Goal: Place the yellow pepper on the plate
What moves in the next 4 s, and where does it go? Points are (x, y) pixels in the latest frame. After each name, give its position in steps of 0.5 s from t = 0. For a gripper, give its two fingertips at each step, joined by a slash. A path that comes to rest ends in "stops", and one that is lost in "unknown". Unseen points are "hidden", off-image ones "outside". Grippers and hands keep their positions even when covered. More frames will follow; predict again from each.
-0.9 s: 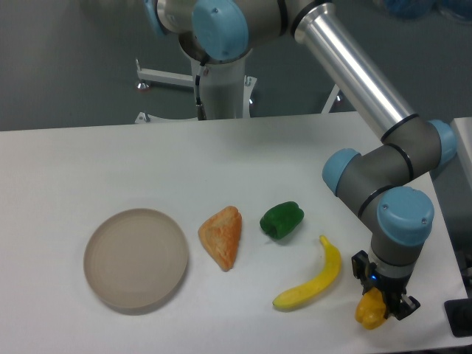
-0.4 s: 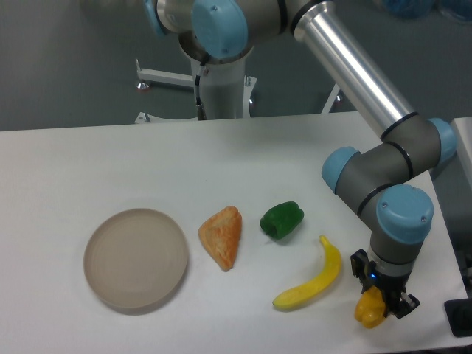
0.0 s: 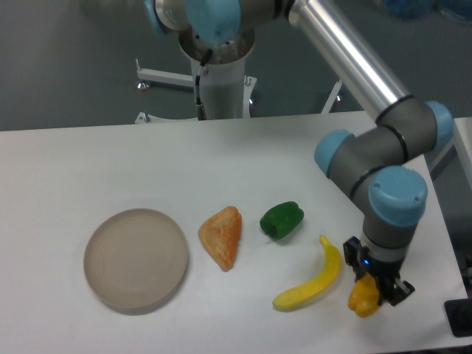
yellow pepper: (365, 294) (329, 257) (235, 238) (185, 238) (135, 238) (132, 240) stops
gripper: (379, 301)/(366, 289) (341, 255)/(327, 244) (243, 234)/(229, 228) (172, 231)/(158, 226) (141, 235)/(129, 229) (136, 237)/(124, 230) (136, 239)/(124, 231) (143, 242)/(110, 223) (188, 242)/(152, 223)

